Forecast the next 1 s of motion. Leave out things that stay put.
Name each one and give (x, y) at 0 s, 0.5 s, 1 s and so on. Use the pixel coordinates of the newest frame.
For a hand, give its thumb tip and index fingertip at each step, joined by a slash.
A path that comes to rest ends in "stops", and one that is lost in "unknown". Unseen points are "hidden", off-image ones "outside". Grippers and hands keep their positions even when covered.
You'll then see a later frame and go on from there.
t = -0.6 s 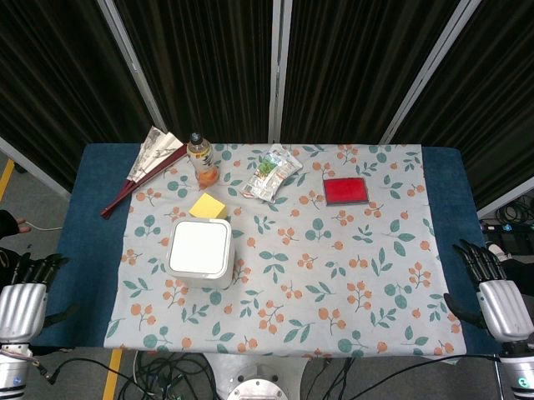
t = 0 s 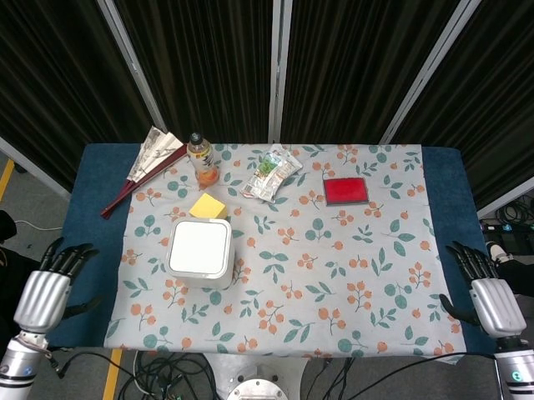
left robot hand: (100, 300)/(98, 251) (164, 297)/(186, 259) (173, 290)/(196, 257)

